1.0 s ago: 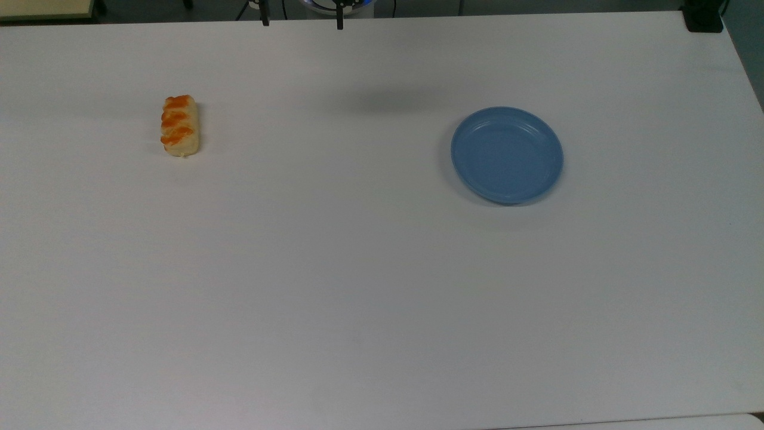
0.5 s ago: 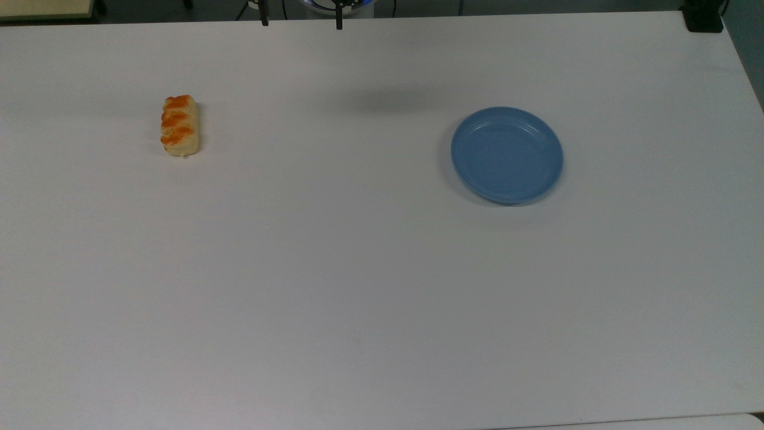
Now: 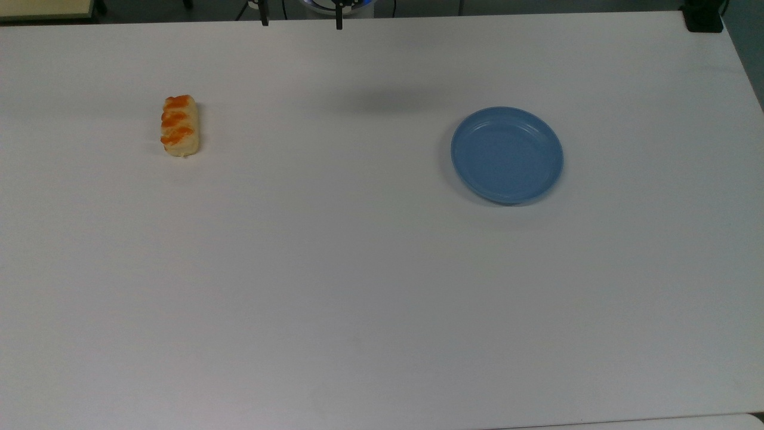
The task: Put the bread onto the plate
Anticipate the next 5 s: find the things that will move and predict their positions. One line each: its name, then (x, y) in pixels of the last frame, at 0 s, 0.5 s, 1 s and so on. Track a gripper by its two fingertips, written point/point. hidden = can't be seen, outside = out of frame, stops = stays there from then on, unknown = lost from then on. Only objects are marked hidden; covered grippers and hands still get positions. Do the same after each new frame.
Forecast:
golden bread roll: (180, 125) (180, 125) (180, 125) (180, 125) (180, 125) (180, 125) (180, 125) (179, 127) (169, 117) (163, 84) (246, 99)
black robot gripper: (265, 25)/(339, 29) (247, 22)/(321, 26) (153, 12)/(226, 14) (110, 25)/(179, 26) (138, 100)/(196, 100) (146, 122)/(202, 122) (152, 128)/(203, 128) (165, 128)/(191, 128) (155, 117)/(182, 117) (146, 81)/(176, 82) (230, 95)/(260, 96)

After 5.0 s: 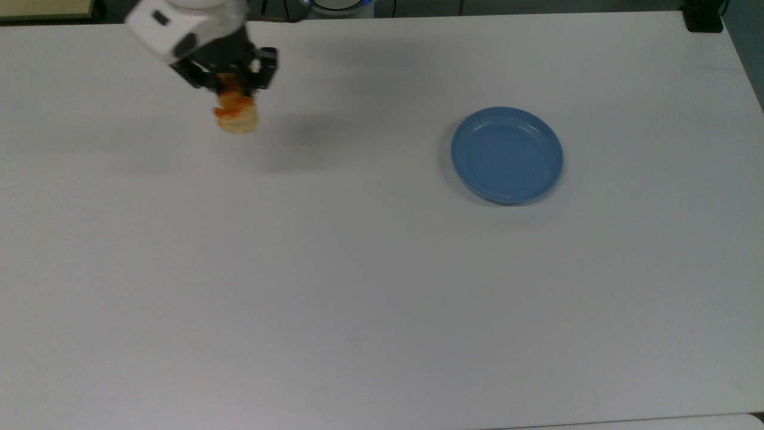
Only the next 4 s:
golden bread roll: (236, 99) (378, 103) (481, 117) (517, 143) (516, 153) stops
black robot gripper: (220, 94)/(250, 96) (362, 98)/(391, 98) (464, 115)/(494, 114) (500, 143)/(529, 142) (496, 154)/(532, 152) (494, 157)/(547, 156) (464, 146)/(524, 144) (343, 73)/(411, 70) (276, 19)/(349, 16)

